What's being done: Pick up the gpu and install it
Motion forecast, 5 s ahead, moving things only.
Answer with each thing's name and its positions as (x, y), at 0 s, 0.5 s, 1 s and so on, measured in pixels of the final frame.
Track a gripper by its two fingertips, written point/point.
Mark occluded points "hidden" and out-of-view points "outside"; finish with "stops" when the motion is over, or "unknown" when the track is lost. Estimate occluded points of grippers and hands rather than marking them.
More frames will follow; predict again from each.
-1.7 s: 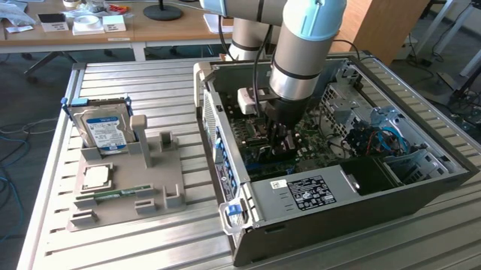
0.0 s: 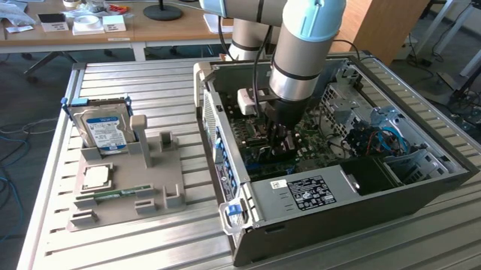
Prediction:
gripper: (269, 150)/(272, 156) (269, 150)/(272, 156) (268, 147)/(273, 158) (267, 144)/(274, 160) (267, 142)/(275, 161) (267, 141)/(275, 160) (268, 139)/(276, 158) (269, 135)/(277, 154) (270, 131)/(279, 150) (271, 126)/(280, 145) (273, 121)/(282, 141)

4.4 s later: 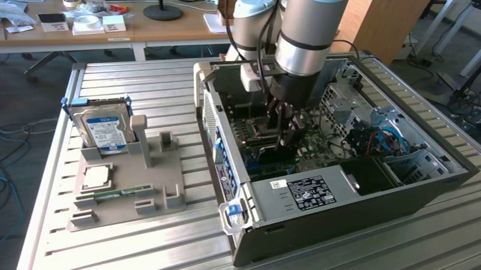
gripper: (271, 127)/(280, 146) (273, 122)/(281, 142) (274, 118)/(283, 137) (275, 114)/(284, 134) (276, 111)/(285, 131) (276, 111)/(285, 130) (276, 111)/(285, 130) (276, 111)/(285, 130) (277, 115)/(283, 128) (278, 119)/(281, 125) (280, 122)/(280, 122)

